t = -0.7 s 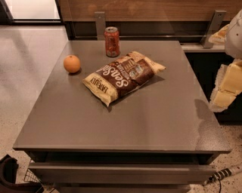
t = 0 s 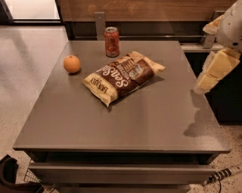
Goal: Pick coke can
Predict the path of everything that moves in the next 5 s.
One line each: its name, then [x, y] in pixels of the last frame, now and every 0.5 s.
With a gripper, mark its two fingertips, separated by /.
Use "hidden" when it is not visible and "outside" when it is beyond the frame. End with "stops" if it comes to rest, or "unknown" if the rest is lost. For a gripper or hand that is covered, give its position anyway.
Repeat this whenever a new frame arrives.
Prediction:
robot gripper: [198, 91]/[204, 29] [171, 74]/[185, 24] [144, 57]/[167, 18] [123, 51]/[151, 18] [114, 49]/[143, 17] [107, 51]/[135, 20] [97, 55]/[124, 27] [100, 52]/[127, 27] [99, 50]/[125, 26] [96, 49]/[122, 27] [96, 48]/[114, 32]

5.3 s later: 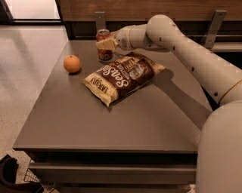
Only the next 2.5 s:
red coke can: [104, 45] [102, 46] [101, 46] [102, 43] [106, 35] [109, 29]
robot gripper: [97, 45]/[107, 35] [97, 44]/[104, 37] [96, 44]/[103, 37] [97, 41]/[104, 34] [102, 33]/[108, 24] [105, 27]/[111, 18]

